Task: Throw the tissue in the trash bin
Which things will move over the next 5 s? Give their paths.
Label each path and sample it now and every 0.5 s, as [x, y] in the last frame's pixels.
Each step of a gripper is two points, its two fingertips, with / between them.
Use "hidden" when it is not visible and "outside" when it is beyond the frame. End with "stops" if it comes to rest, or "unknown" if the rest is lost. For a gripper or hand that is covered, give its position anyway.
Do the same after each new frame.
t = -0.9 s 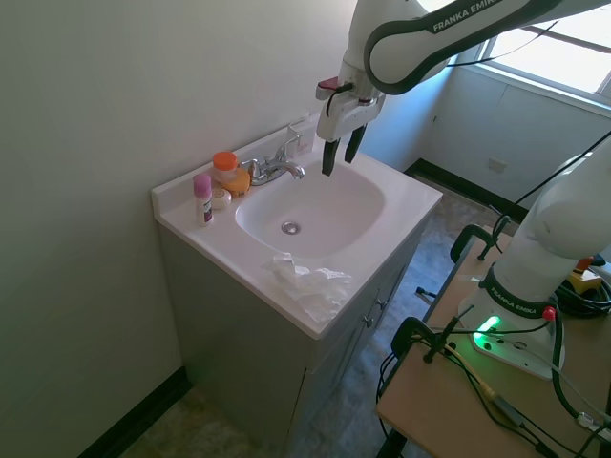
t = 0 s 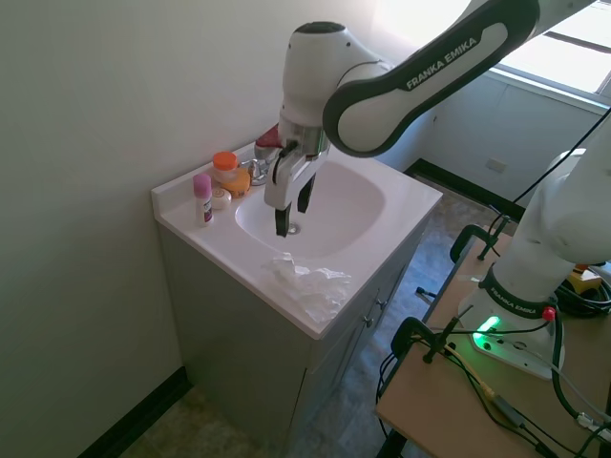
crumpled white tissue: [312, 286] [319, 284] [321, 283] [321, 274] [325, 239] [348, 153] [380, 120] [389, 142] [381, 159] [379, 161] hidden
gripper: [302, 209]/[284, 231] [301, 257]/[286, 283] [302, 257]/[286, 283] [301, 258]/[291, 273] [300, 237]/[296, 241] [325, 127]/[325, 127] [379, 99]/[379, 99] [380, 143]/[380, 143] [375, 152]/[375, 152] [374, 154]/[368, 152] [378, 154]/[363, 150]

